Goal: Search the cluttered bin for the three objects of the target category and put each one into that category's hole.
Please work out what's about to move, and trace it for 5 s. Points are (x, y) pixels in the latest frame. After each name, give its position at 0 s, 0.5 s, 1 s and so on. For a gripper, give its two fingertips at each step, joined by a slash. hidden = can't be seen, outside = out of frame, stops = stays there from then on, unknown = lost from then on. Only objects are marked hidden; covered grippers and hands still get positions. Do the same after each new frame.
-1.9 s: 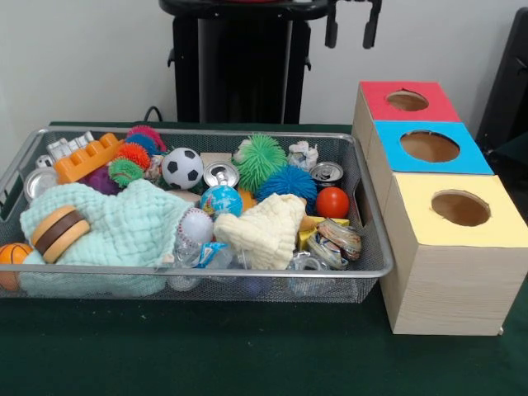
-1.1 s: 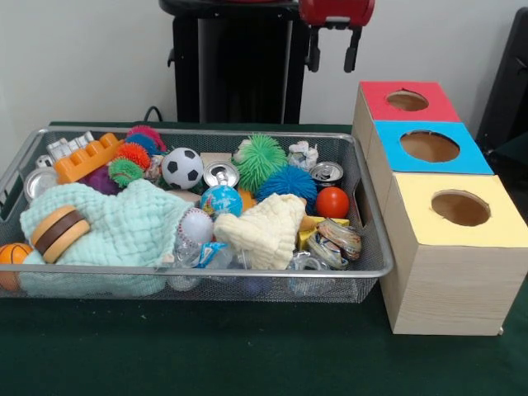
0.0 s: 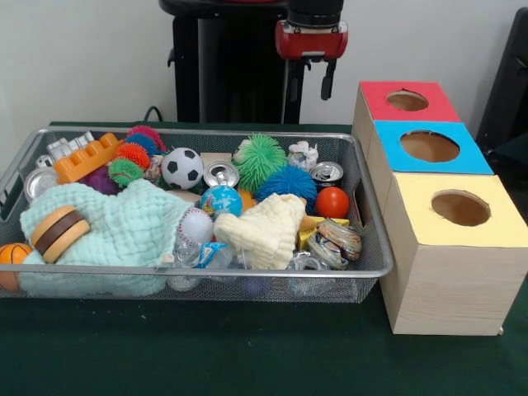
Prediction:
gripper: (318, 96)/(294, 98) (319, 114)/(294, 116) (322, 124)/(297, 126) (340, 117)/(313, 118) (380, 108)/(354, 109) (397, 134)/(371, 135) (395, 157)/(367, 159) (394, 161)/(365, 163) stops

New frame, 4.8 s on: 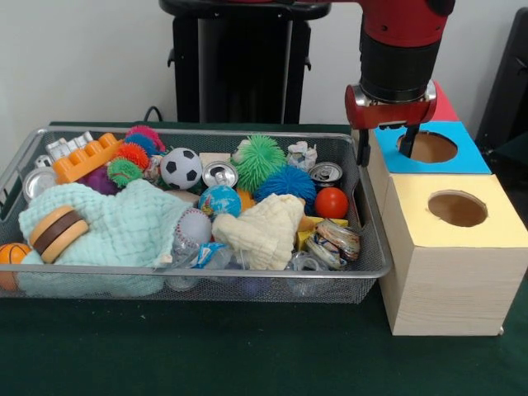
gripper: (394, 161)/(365, 164) (395, 158)/(366, 162) (396, 155)/(366, 159) (399, 154)/(369, 157) (404, 151)/(374, 155) (422, 141)/(389, 144) (430, 126)/(393, 129) (389, 137)/(349, 137) (358, 176)/(316, 174) (329, 209)/(286, 206) (258, 235)/(216, 230)

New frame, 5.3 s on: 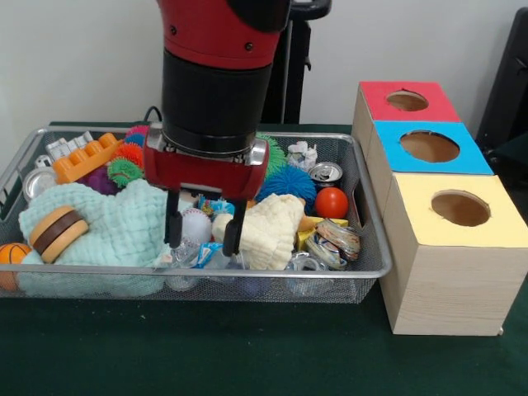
gripper: (216, 251)/(174, 246) (237, 246)/(195, 241) (259, 235)/(219, 231) (250, 248)/(210, 244) (242, 262)/(204, 259) (248, 256)/(213, 254) (251, 257)/(217, 254) (254, 267)/(220, 265) (254, 267)/(220, 265) (253, 268)/(219, 266) (246, 270)/(212, 268)

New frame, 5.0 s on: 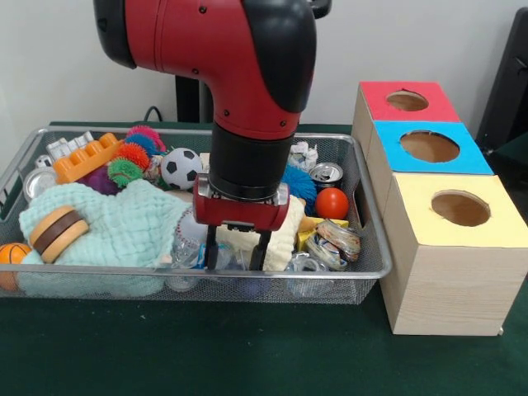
crushed plastic bottle with blue label: (199, 258) (183, 252) (180, 253) (183, 254) (188, 252) (189, 251) (192, 250) (196, 252) (196, 250) (193, 247) (185, 241)
white baseball: (193, 227) hidden hidden hidden hidden (186, 225) (186, 225) (189, 226) (188, 225) (186, 224) (182, 221)
gripper: (246, 270)/(212, 268) (210, 276)/(178, 273) (204, 282)/(172, 280) (209, 284)/(177, 282) (215, 280)/(183, 278) (221, 270)/(188, 268) (221, 270)/(188, 269) (221, 277)/(189, 275) (218, 275)/(187, 272) (215, 270)/(183, 268) (210, 263)/(179, 259)

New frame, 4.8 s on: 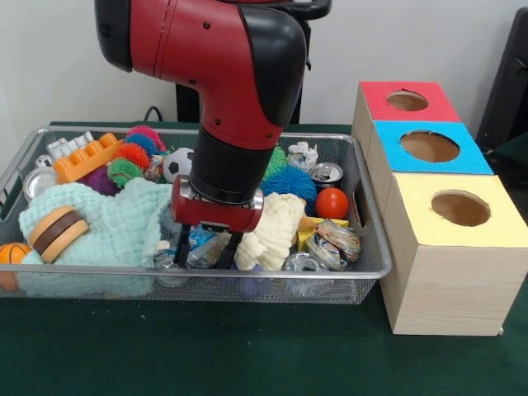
crushed plastic bottle with blue label: (190, 244) (178, 236) (177, 234) (176, 232) (173, 230) (174, 232) (173, 237) (167, 242) stops
gripper: (213, 268)/(182, 265) (208, 257)/(176, 253) (204, 253)/(172, 248) (208, 253)/(176, 248) (203, 249)/(171, 244) (206, 243)/(174, 237) (201, 231)/(175, 226) (175, 216)/(175, 216) (196, 211)/(187, 209) (215, 216)/(184, 208) (204, 217)/(173, 209)

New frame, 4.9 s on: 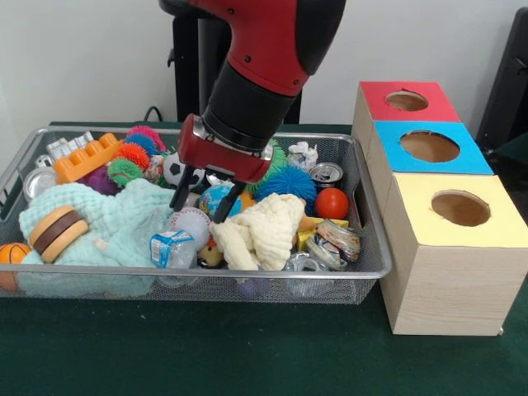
crushed plastic bottle with blue label: (166, 243) (164, 243) (166, 244) (166, 246) (162, 247) (158, 249) (156, 251) (156, 252) (159, 251) (182, 257) (193, 260)
white baseball: (191, 229) (186, 229) (186, 231) (184, 232) (178, 232) (175, 233) (174, 234) (175, 234) (177, 233) (191, 233) (198, 231)
gripper: (208, 217)/(177, 209) (196, 222)/(166, 214) (196, 227)/(166, 220) (194, 229)/(164, 222) (183, 227)/(152, 219) (171, 229)/(140, 221) (170, 238)/(139, 229) (170, 241)/(139, 234) (177, 244)/(146, 237) (202, 255)/(170, 251) (210, 259)/(179, 256)

